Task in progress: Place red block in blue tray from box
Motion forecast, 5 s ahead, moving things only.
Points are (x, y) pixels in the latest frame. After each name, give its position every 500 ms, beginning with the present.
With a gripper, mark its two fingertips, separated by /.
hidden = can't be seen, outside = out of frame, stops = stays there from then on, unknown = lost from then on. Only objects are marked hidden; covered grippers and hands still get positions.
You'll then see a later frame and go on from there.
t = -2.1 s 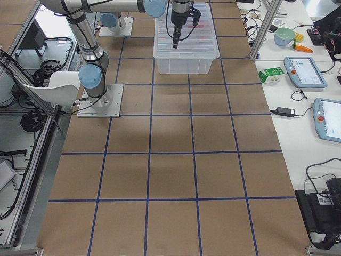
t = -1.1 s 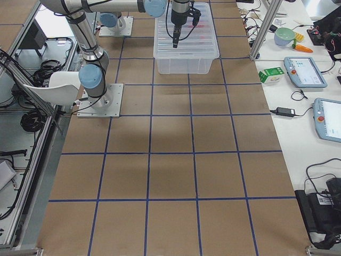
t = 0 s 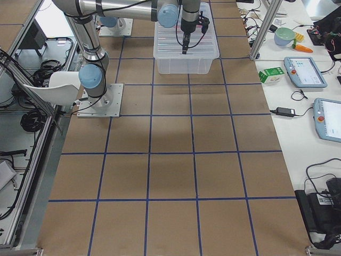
clear plastic box lid: (186, 36) (186, 36) (186, 36) (186, 36) (186, 36) (186, 36) (186, 36) (186, 38) (186, 42) (186, 45) (186, 48)
robot's right gripper: (186, 43)/(184, 53) (188, 47)/(186, 58) (189, 51)/(187, 62) (189, 53)/(188, 64) (190, 53)/(189, 64) (191, 55)/(190, 66) (192, 57)/(191, 67) (192, 58)/(191, 69) (193, 62)/(193, 73) (194, 65)/(194, 76) (195, 70)/(195, 81)

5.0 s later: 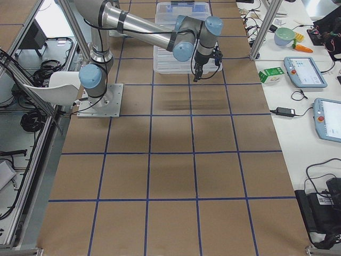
clear plastic box lid: (186, 49) (187, 51) (187, 54) (188, 57) stops
robot's left gripper: outside outside (187, 5)/(187, 11) (183, 9)/(180, 15) (177, 13)/(172, 18) (176, 17)/(170, 23) (177, 19)/(172, 24) (177, 22)/(172, 28) (178, 24)/(173, 30) (178, 27)/(175, 31) (180, 25)/(178, 27)
robot's right gripper: (195, 70)/(195, 81) (196, 75)/(196, 86) (196, 77)/(196, 89) (196, 80)/(197, 93) (196, 81)/(197, 94) (197, 80)/(197, 93) (196, 73)/(197, 86) (189, 58)/(190, 70) (182, 55)/(183, 68) (181, 57)/(182, 70) (181, 58)/(182, 71)

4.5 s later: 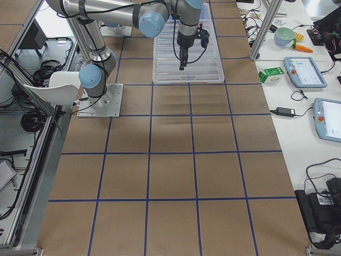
robot's left gripper: (178, 26)/(175, 31) (179, 25)/(177, 28) (181, 13)/(179, 16) outside outside outside/(183, 1) (185, 7)/(185, 9) outside/(185, 2) outside outside outside
robot's right gripper: (181, 57)/(182, 70) (181, 58)/(182, 71) (181, 58)/(182, 71) (182, 59)/(182, 71) (182, 63)/(183, 76) (185, 69)/(186, 81) (191, 76)/(193, 88) (193, 80)/(196, 93) (193, 85)/(195, 97) stops

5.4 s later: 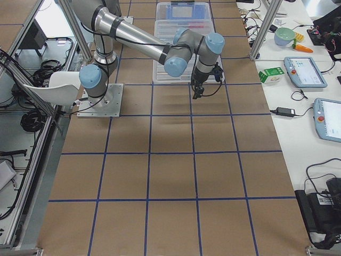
clear plastic box lid: (188, 58) (187, 57) (187, 55) (187, 51) (186, 46) (186, 41) (186, 38) stops
robot's right gripper: (192, 86)/(194, 99) (192, 84)/(195, 97) (192, 82)/(194, 94) (192, 78)/(193, 89) (192, 71)/(192, 82) (191, 66)/(190, 76) (190, 63)/(189, 73) (190, 62)/(189, 72) (195, 55)/(193, 65) (190, 37)/(188, 48) (183, 35)/(181, 46)

